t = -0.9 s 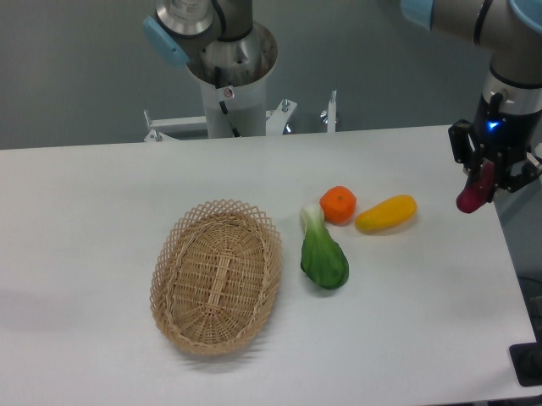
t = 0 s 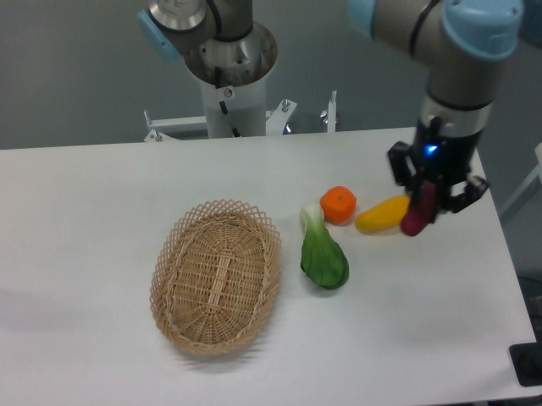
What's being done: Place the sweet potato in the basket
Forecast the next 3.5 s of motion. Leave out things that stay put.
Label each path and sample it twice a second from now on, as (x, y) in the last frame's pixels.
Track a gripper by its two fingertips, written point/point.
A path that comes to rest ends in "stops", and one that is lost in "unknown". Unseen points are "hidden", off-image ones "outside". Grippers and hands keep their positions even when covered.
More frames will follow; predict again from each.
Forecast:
purple sweet potato: (420, 209) (334, 237) (248, 266) (211, 282) (207, 280) (205, 283) stops
gripper: (431, 218)/(415, 210) (335, 246)/(320, 240) (252, 278)/(237, 274) (220, 290)/(208, 285) (218, 289)/(206, 283) (223, 290)/(193, 276) (250, 291)/(207, 278) (356, 282)/(301, 278)

